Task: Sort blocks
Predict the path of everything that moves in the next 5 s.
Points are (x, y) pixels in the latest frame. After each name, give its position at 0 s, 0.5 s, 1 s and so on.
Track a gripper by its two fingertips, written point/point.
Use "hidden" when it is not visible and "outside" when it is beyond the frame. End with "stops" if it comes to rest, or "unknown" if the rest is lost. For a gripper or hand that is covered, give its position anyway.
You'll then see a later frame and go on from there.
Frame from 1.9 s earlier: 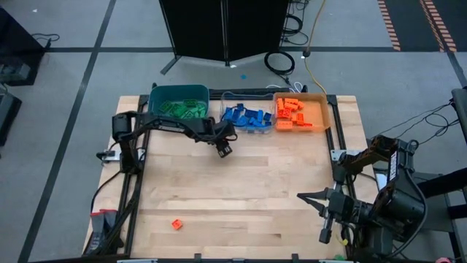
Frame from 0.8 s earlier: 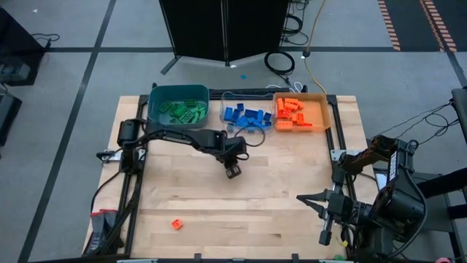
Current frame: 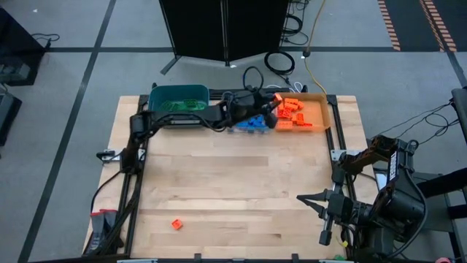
small orange block: (277, 99) (289, 104) (289, 105) (287, 105) (290, 99) (290, 99) (293, 102) hidden (295, 103) (293, 101) hidden
robot's left gripper: (278, 98)/(280, 100) (289, 105)/(291, 107) (287, 101)/(294, 106) (287, 109)/(294, 114) (286, 99)/(293, 94) (290, 100)/(295, 92) (292, 105)/(297, 97) (293, 108)/(299, 101) (293, 107)/(299, 100) stops
robot's right gripper: (297, 196)/(297, 196) (297, 198)/(297, 198) (297, 196)/(297, 196) (303, 110)/(303, 110) (334, 98)/(334, 98) (308, 116)/(308, 116) (292, 116)/(292, 116) (289, 111)/(289, 111) (299, 106)/(299, 106) (288, 107)/(288, 107) (289, 104)/(289, 104)

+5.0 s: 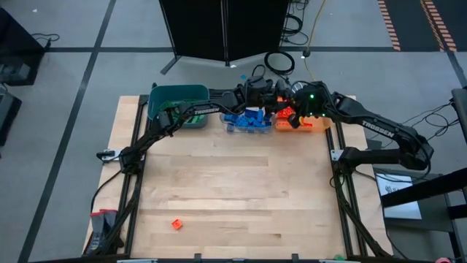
robot's left gripper: (293, 104)/(298, 97) (293, 105)/(298, 99) (284, 169)/(277, 168) (226, 223)/(219, 230) (192, 200)/(198, 215) (165, 218)/(175, 227) (169, 223)/(178, 232) (171, 217)/(179, 228) (171, 216)/(179, 226) (171, 220)/(179, 230) (173, 217)/(181, 228)
robot's right gripper: (289, 104)/(289, 104) (297, 101)/(297, 101) (326, 105)/(326, 105) (330, 118)/(330, 118) (329, 120)/(329, 120) (329, 121)/(329, 121) (329, 122)/(329, 122) stops

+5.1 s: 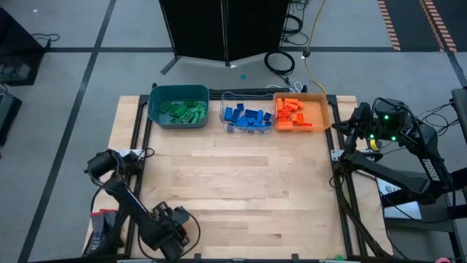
small orange block: hidden hidden hidden hidden (256, 107) (277, 95) (287, 101) (287, 105) (286, 108) stops
robot's left gripper: (175, 216)/(182, 227) (175, 220)/(183, 231) (177, 224)/(180, 229) (206, 192)/(209, 196) (256, 121)/(260, 124) (278, 91)/(282, 94) (291, 99)/(295, 102) (289, 99)/(296, 104) (289, 96)/(297, 102) (309, 95)/(310, 98) (262, 113)/(245, 122)
robot's right gripper: (330, 125)/(330, 125) (330, 125)/(330, 125) (330, 125)/(330, 125) (332, 126)/(332, 126) (357, 126)/(357, 126) (359, 124)/(359, 124) (359, 124)/(359, 124) (359, 124)/(359, 124) (359, 124)/(359, 124) (361, 134)/(361, 134) (371, 159)/(371, 159)

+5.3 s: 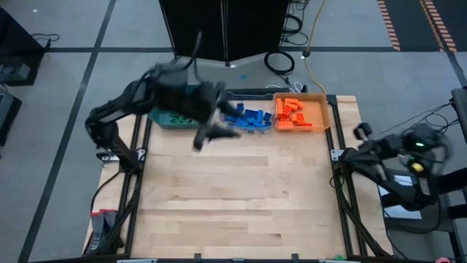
robot's left gripper: (248, 116)/(242, 132) (184, 143)/(185, 160) (160, 137)/(162, 148) (165, 174)/(158, 188) (156, 197)/(143, 209) (163, 184)/(152, 195) (169, 185)/(160, 197) (176, 175)/(170, 188) (183, 164)/(178, 176) (182, 171)/(175, 183) (185, 165)/(180, 177)
robot's right gripper: (349, 159)/(349, 159) (324, 150)/(324, 150) (315, 148)/(315, 148) (311, 152)/(311, 152) (309, 151)/(309, 151) (312, 151)/(312, 151) (302, 167)/(302, 167) (306, 181)/(306, 181) (306, 184)/(306, 184) (303, 181)/(303, 181) (299, 176)/(299, 176)

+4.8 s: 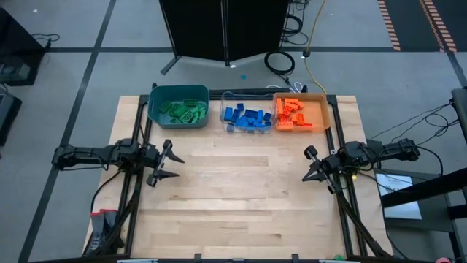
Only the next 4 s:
robot's right gripper: (303, 181)/(303, 181) (295, 166)/(295, 166) stops

